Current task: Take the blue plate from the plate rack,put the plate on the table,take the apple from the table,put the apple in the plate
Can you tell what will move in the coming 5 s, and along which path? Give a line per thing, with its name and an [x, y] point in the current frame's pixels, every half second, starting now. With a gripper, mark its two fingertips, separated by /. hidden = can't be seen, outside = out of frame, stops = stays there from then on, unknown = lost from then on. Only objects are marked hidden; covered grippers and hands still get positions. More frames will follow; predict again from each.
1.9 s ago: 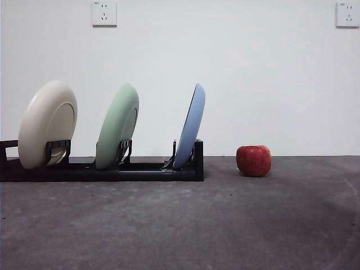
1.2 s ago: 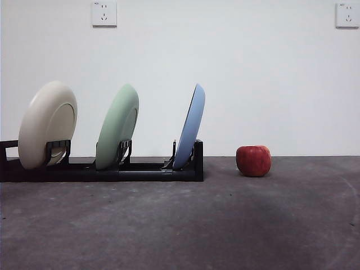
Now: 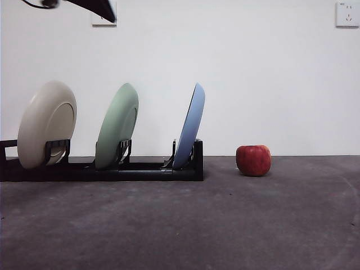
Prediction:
blue plate: [190, 127] [190, 127] [190, 127] [190, 125] [187, 77] [172, 7] [143, 22] [119, 108] [132, 201] [139, 217] [139, 217]
left gripper: [113, 22]/[115, 21] [178, 69]/[181, 67] [187, 93]/[208, 80] [197, 93]/[207, 87] [202, 93]/[207, 92] outside outside [134, 97]/[139, 102] [141, 217]/[144, 223] [158, 240]/[161, 249] [161, 115]/[177, 119]

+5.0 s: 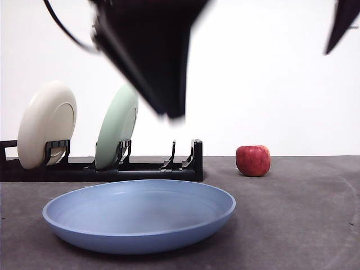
red apple: [253, 161] [253, 161] [253, 161] [253, 161] [266, 123] [222, 65] [168, 162] [158, 186] [162, 186] [151, 187] [150, 187]
right gripper: [326, 54]/[359, 76] [249, 100]/[297, 114] [235, 138]/[277, 145] [236, 153]/[270, 157] [249, 116]/[284, 119] [203, 46]/[249, 66] [145, 145]/[199, 155] [135, 172]/[189, 179] [115, 121]/[185, 140] outside outside

